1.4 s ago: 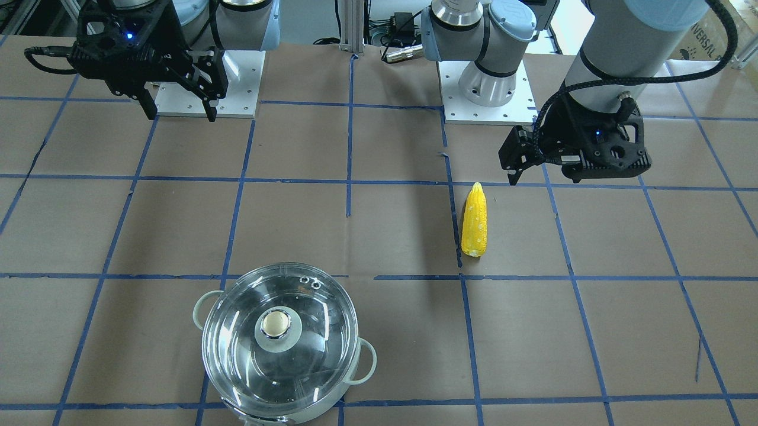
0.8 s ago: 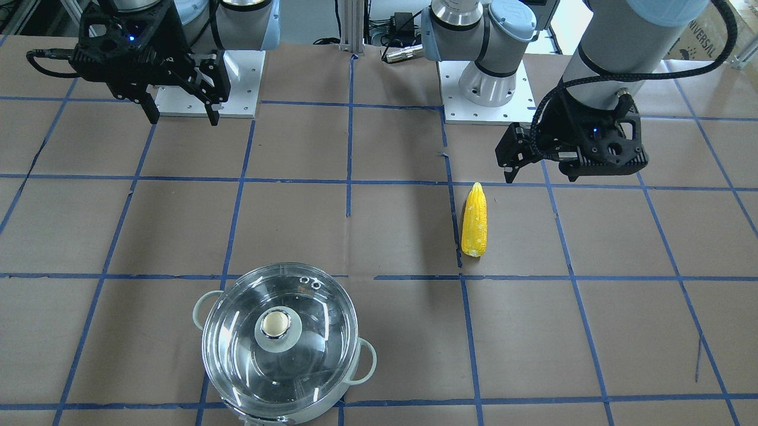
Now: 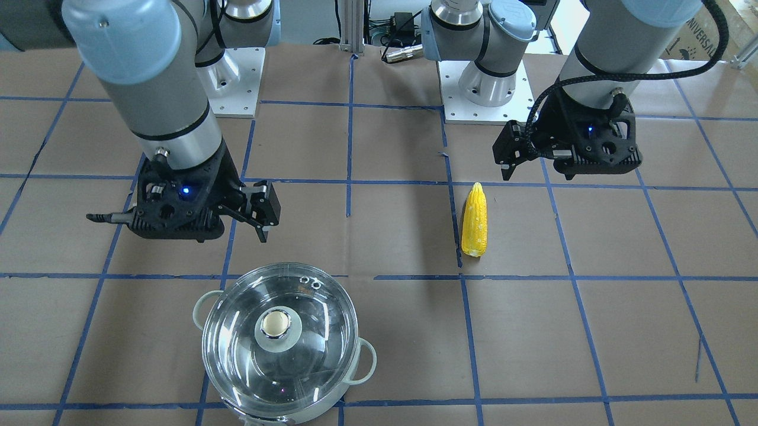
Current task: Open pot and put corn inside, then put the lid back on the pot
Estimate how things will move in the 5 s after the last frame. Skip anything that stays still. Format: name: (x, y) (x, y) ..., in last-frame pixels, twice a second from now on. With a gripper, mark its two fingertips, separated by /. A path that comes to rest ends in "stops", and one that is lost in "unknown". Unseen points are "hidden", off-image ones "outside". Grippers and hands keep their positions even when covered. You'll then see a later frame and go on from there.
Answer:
glass pot lid with knob: (280, 338) (280, 338) (280, 338) (280, 338) (280, 338) (280, 338) (265, 329) (244, 315) (225, 294) (212, 244) (199, 193)
yellow corn cob: (474, 221) (474, 221) (474, 221) (474, 221) (474, 221) (474, 221) (475, 222) (477, 224) (473, 229) (448, 247) (422, 266)
robot's left gripper: (563, 176)/(507, 177) (564, 173)/(507, 172) (560, 176)/(505, 176) (540, 192)/(491, 191) (520, 213)/(476, 211) (502, 228)/(462, 226) (494, 229)/(456, 226) (487, 231)/(465, 230) (484, 234)/(471, 233) (475, 235)/(464, 234) (446, 259)/(433, 257)
robot's right gripper: (264, 237)/(206, 237) (286, 293)/(224, 292) (300, 332)/(242, 327) (301, 335)/(245, 329) (309, 327)/(259, 322) (303, 328)/(261, 325) (298, 328)/(268, 325) (287, 330)/(255, 328) (230, 274)/(192, 273) (198, 154)/(159, 153) (208, 143)/(174, 142)

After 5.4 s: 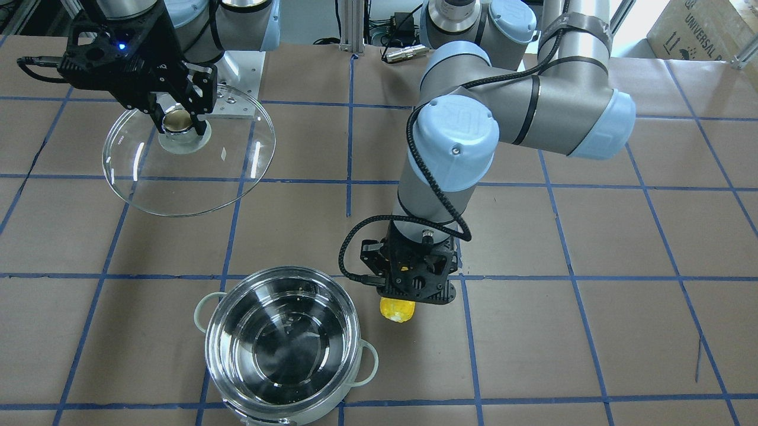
glass pot lid with knob: (188, 149) (189, 149) (189, 149) (189, 149) (189, 149) (188, 149) (190, 165) (201, 195) (231, 255) (252, 314) (267, 329)
yellow corn cob: (399, 283) (360, 302) (321, 322) (299, 336) (295, 343) (294, 348) (283, 349) (276, 349) stops
robot's left gripper: (405, 285)/(392, 283) (370, 311)/(356, 310) (329, 338)/(314, 337) (316, 342)/(302, 341) (321, 348)/(296, 346) (335, 347)/(278, 344) (349, 328)/(293, 324) (401, 282)/(344, 280) (479, 212)/(422, 209) (530, 163)/(473, 158) (551, 145)/(491, 142)
robot's right gripper: (202, 134)/(169, 132) (204, 133)/(171, 131) (203, 134)/(170, 132) (203, 134)/(169, 132) (203, 134)/(170, 132) (202, 134)/(169, 132) (203, 145)/(170, 144) (211, 176)/(178, 176) (245, 237)/(212, 239) (273, 303)/(240, 306) (299, 335)/(266, 339)

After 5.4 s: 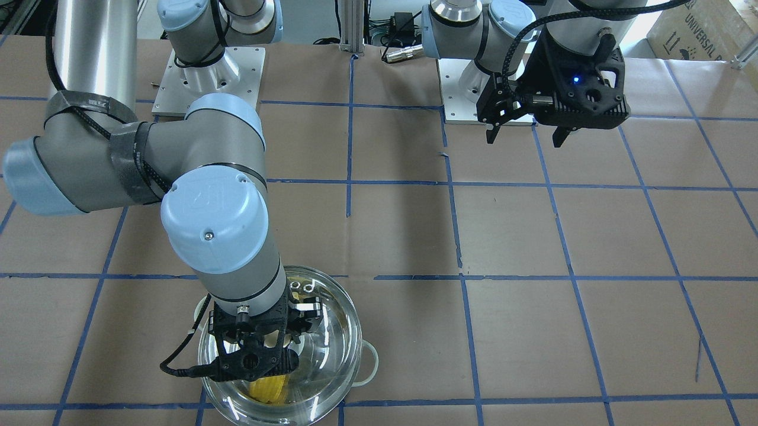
robot's left gripper: (551, 144)/(491, 140) (567, 141)/(508, 141) (568, 146)/(510, 147) stops
robot's right gripper: (297, 337)/(265, 341) (297, 334)/(265, 338) (296, 331)/(264, 335) (294, 328)/(262, 333) (296, 327)/(264, 331) (299, 326)/(261, 331) (298, 328)/(252, 334) (247, 323)/(196, 326) (217, 199)/(164, 201) (207, 125)/(156, 126) (199, 124)/(149, 123)

